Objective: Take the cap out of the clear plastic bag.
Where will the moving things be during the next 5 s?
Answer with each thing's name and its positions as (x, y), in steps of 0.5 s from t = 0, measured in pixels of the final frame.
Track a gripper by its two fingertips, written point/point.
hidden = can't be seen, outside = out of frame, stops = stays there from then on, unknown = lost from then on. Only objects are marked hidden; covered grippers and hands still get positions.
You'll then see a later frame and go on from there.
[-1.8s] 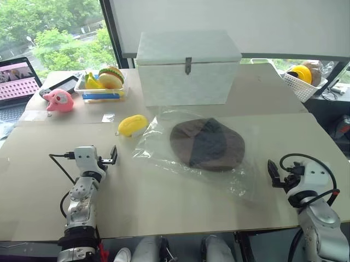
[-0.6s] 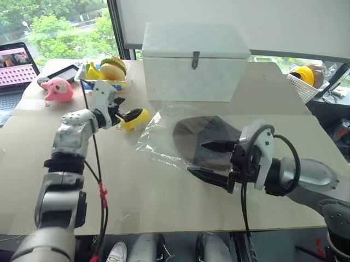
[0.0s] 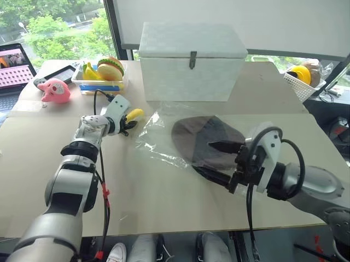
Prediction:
yellow bee plush toy: (130, 118) (108, 111) (86, 104) (62, 98) (64, 100) (67, 102) (69, 102) (72, 101) (74, 100) stops
brown and dark grey cap: (208, 142) (208, 142) (207, 142) (207, 141) (208, 142) (208, 142) (210, 142) (215, 140) (219, 138) (218, 138) (224, 136)
clear plastic bag: (199, 147) (198, 147) (197, 147) (196, 147) (197, 147) (198, 146) (201, 146) (206, 143) (211, 141) (210, 140) (215, 139)
left gripper: (137, 122)/(125, 116) (114, 116)/(102, 109) (91, 110)/(80, 102) (69, 103)/(57, 96) (112, 129)/(105, 116) (154, 154)/(153, 136) (187, 169)/(189, 148) (200, 161)/(200, 146) (214, 153)/(211, 145) (191, 153)/(191, 140) (191, 148)/(190, 136)
right gripper: (191, 166)/(207, 144) (193, 165)/(209, 144) (194, 163)/(211, 144) (195, 162)/(213, 145) (220, 170)/(240, 155) (245, 177)/(267, 164) (259, 179)/(282, 168) (250, 190)/(272, 176) (242, 200)/(262, 185) (242, 199)/(263, 183) (242, 196)/(263, 181)

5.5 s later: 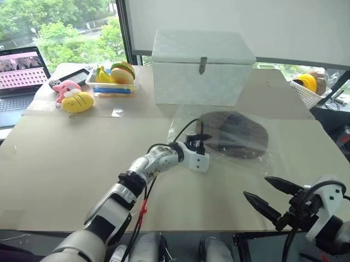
yellow bee plush toy: (77, 102) (82, 101) (75, 103) (73, 101) (74, 99) (69, 101) (66, 102) (69, 102) (72, 102) stops
brown and dark grey cap: (232, 134) (238, 134) (226, 136) (202, 135) (186, 128) (186, 127) (188, 130) (190, 130) stops
clear plastic bag: (223, 138) (229, 137) (217, 136) (192, 135) (175, 127) (173, 131) (177, 136) (179, 135) stops
left gripper: (212, 137)/(205, 136) (222, 140)/(217, 139) (205, 140)/(203, 138) (176, 137)/(174, 135) (159, 119)/(157, 118) (156, 134)/(157, 124) (156, 153)/(160, 137) (187, 161)/(188, 144) (209, 164)/(209, 148) (212, 159)/(211, 148) (214, 154)/(213, 147)
right gripper: (243, 192)/(264, 177) (245, 190)/(267, 177) (243, 188)/(265, 175) (240, 183)/(261, 170) (236, 181)/(256, 167) (234, 179)/(254, 166) (235, 179)/(254, 165) (236, 179)/(256, 166) (238, 180)/(259, 168) (240, 181)/(261, 168) (242, 181)/(264, 169)

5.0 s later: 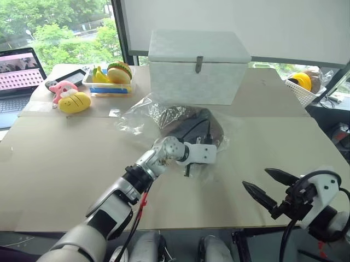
yellow bee plush toy: (74, 102) (73, 102) (71, 103) (73, 102) (76, 104) (77, 105) (76, 105) (73, 104) (70, 103) (66, 104) (63, 105)
brown and dark grey cap: (192, 130) (191, 130) (190, 130) (192, 130) (193, 129) (194, 128) (193, 128) (181, 127) (162, 125) (149, 126) (148, 127)
clear plastic bag: (179, 133) (179, 133) (178, 134) (180, 134) (181, 131) (181, 130) (180, 129) (171, 126) (157, 122) (145, 121) (143, 123)
left gripper: (214, 154)/(213, 147) (206, 158)/(207, 147) (195, 163)/(199, 147) (193, 172)/(199, 149) (204, 169)/(208, 147) (209, 157)/(209, 146) (207, 149)/(206, 146) (182, 144)/(181, 141) (145, 137)/(144, 134) (126, 139)/(125, 131) (118, 134)/(114, 120)
right gripper: (242, 181)/(264, 169) (241, 181)/(262, 169) (239, 180)/(260, 168) (238, 181)/(259, 169) (240, 183)/(262, 172) (241, 183)/(264, 172) (242, 182)/(264, 171) (238, 178)/(260, 166) (233, 172)/(253, 159) (224, 170)/(243, 156) (220, 169)/(237, 154)

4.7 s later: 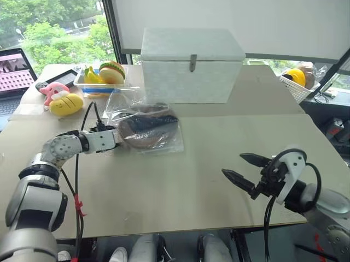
brown and dark grey cap: (148, 126) (149, 128) (150, 128) (152, 127) (154, 122) (167, 115) (174, 118) (190, 117) (196, 115) (196, 117) (199, 116)
clear plastic bag: (144, 121) (143, 124) (145, 124) (147, 123) (150, 122) (160, 117) (165, 120) (181, 121) (186, 118) (187, 120) (190, 120)
left gripper: (124, 142)/(122, 130) (115, 128)/(109, 113) (146, 153)/(143, 135) (164, 158)/(162, 144) (159, 135)/(157, 129) (166, 121)/(164, 117) (176, 121)/(174, 118) (192, 117)/(190, 114) (198, 115)/(196, 112) (198, 116)/(195, 112) (201, 114)/(199, 110)
right gripper: (221, 169)/(240, 155) (219, 168)/(235, 153) (220, 169)/(236, 153) (221, 169)/(238, 154) (213, 165)/(230, 151) (189, 160)/(205, 142) (186, 151)/(204, 133) (186, 151)/(206, 132) (200, 141)/(218, 123) (187, 134)/(205, 114) (185, 133)/(207, 117)

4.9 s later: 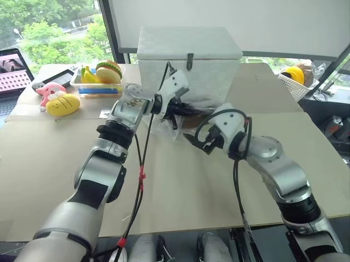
brown and dark grey cap: (199, 116) (199, 116) (197, 115) (198, 116) (209, 134) (199, 124) (197, 123) (193, 126) (193, 128) (195, 128) (196, 129)
clear plastic bag: (190, 120) (190, 120) (188, 120) (189, 121) (202, 135) (192, 127) (190, 126) (186, 131) stops
left gripper: (201, 114)/(199, 110) (201, 114)/(199, 110) (200, 120)/(198, 117) (201, 128)/(200, 124) (211, 132)/(208, 129) (200, 123)/(197, 119) (197, 121)/(195, 117) (197, 131)/(194, 116) (196, 132)/(193, 118) (194, 129)/(192, 121) (192, 126)/(190, 123)
right gripper: (183, 134)/(205, 118) (191, 131)/(214, 111) (192, 130)/(214, 114) (197, 132)/(218, 118) (214, 145)/(223, 137) (200, 160)/(208, 156) (204, 140)/(212, 135) (201, 136)/(208, 131) (201, 138)/(208, 132) (203, 141)/(211, 135) (205, 144)/(214, 137)

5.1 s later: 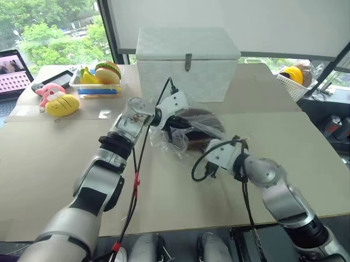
brown and dark grey cap: (196, 129) (195, 128) (194, 127) (192, 128) (195, 127) (208, 127) (222, 128) (229, 132) (227, 142) (224, 152) (225, 157)
clear plastic bag: (188, 133) (187, 132) (186, 132) (185, 131) (187, 130) (196, 128) (210, 129) (216, 129) (217, 128) (218, 127) (220, 129)
left gripper: (192, 126)/(190, 123) (191, 126)/(190, 123) (191, 126)/(189, 123) (191, 126)/(189, 123) (191, 125)/(189, 122) (196, 118)/(194, 115) (196, 121)/(194, 119) (194, 123)/(192, 120) (192, 126)/(191, 123) (190, 128)/(189, 125) (189, 129)/(187, 126)
right gripper: (200, 150)/(214, 140) (195, 144)/(210, 136) (189, 138)/(207, 132) (189, 135)/(202, 132) (193, 133)/(198, 131) (207, 131)/(210, 128) (225, 140)/(228, 136) (232, 146)/(235, 143) (228, 155)/(231, 151) (225, 164)/(227, 160) (226, 169)/(229, 165)

